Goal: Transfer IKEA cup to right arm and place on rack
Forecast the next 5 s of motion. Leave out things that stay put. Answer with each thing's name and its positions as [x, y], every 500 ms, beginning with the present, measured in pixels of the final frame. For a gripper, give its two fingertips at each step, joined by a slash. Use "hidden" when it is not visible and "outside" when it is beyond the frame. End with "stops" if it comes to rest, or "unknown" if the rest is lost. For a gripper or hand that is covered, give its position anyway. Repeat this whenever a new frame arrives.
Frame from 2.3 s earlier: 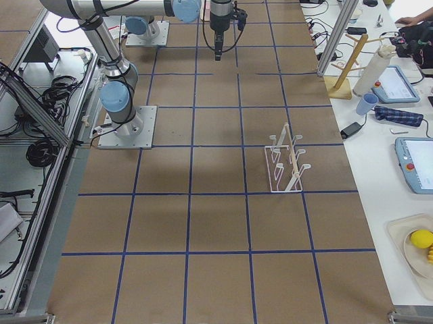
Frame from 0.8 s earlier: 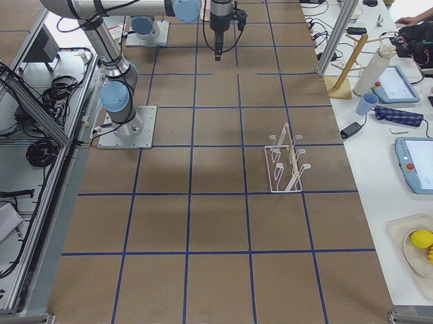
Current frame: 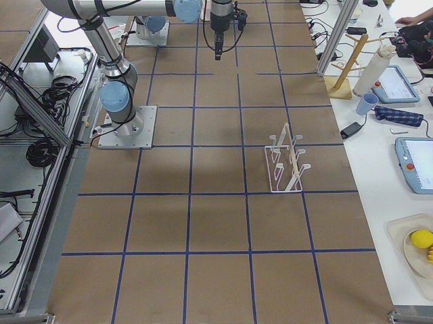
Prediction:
robot's left gripper: outside outside outside outside outside/[220, 1] [225, 1]/[222, 2] outside outside stops
robot's right gripper: [218, 46]/[218, 60] [218, 40]/[218, 55] [218, 23]/[217, 41] [219, 1]/[217, 22] outside/[219, 4] outside/[220, 1] outside/[220, 1] outside outside outside outside

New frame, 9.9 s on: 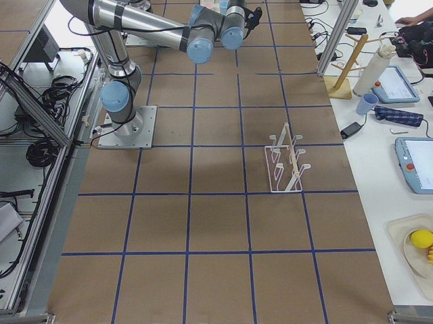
yellow plastic cup: hidden [245, 7] [241, 32] [237, 60] [238, 86] [249, 105] [259, 119] [270, 131] [271, 135] [271, 138] [271, 141]
robot's left gripper: outside outside [221, 1]/[223, 1] outside outside stops
robot's right gripper: outside [251, 2]/[245, 16] [240, 33]/[234, 47] [233, 57]/[231, 70] [242, 74]/[243, 86] [251, 94]/[254, 106] [262, 109]/[265, 121] [271, 119]/[275, 130] [272, 121]/[276, 133] [272, 126]/[276, 138] [272, 131]/[276, 143]

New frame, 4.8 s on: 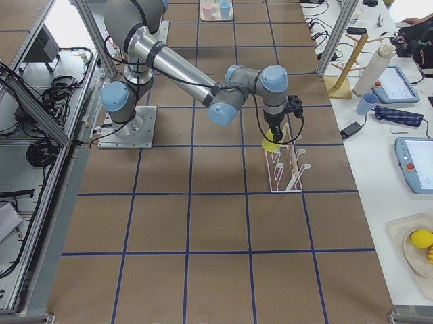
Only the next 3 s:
robot's right gripper: [272, 130]/[276, 141] [272, 133]/[276, 144] [272, 127]/[277, 144] [258, 103]/[261, 121] [242, 64]/[242, 79] [228, 48]/[228, 62] [220, 44]/[219, 58]

